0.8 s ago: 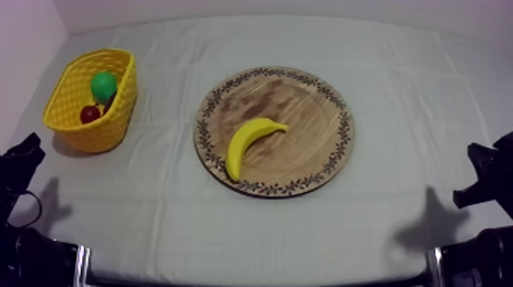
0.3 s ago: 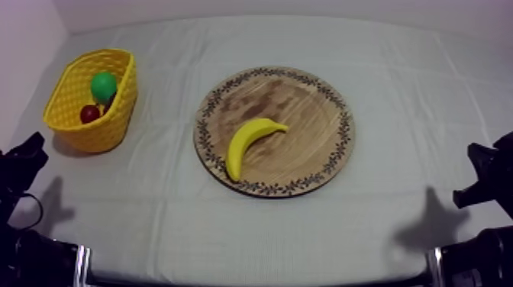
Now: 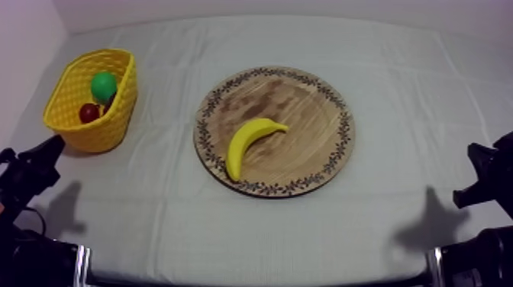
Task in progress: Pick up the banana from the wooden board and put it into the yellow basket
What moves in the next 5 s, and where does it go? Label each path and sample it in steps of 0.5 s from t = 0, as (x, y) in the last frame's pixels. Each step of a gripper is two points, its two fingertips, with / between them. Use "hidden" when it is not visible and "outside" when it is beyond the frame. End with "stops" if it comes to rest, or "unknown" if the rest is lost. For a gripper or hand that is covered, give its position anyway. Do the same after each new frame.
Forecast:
yellow banana: (248, 139) (248, 139) (248, 139) (248, 139) (248, 139) (248, 139) (248, 139) (248, 139) (248, 139) (248, 143) (252, 124)
robot's left gripper: (65, 143)/(66, 143) (71, 140)/(71, 140) (80, 92)/(80, 92) (189, 71)/(190, 72) (230, 84)/(240, 87) (211, 65)/(265, 88) (208, 80)/(260, 109) (222, 111)/(265, 141) (224, 122)/(262, 151) (231, 134)/(250, 147) (234, 128)/(248, 137)

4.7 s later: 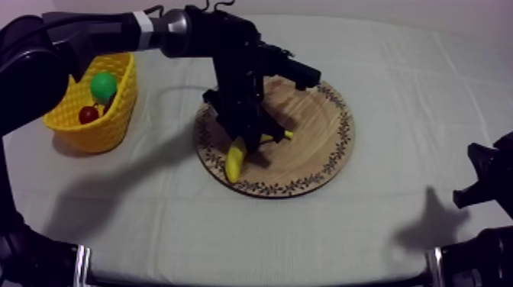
yellow banana: (248, 145) (254, 110) (259, 74) (198, 55) (122, 41) (71, 38) (73, 64) (84, 82) (96, 96) (103, 105) (103, 105)
robot's left gripper: (234, 137)/(248, 146) (234, 114)/(249, 122) (239, 67)/(259, 74) (189, 55)/(209, 58) (105, 49)/(122, 47) (55, 47)/(71, 42) (60, 71)/(75, 67) (76, 97)/(98, 93) (61, 93)/(96, 85) (43, 101)/(66, 96) (48, 136)/(51, 135)

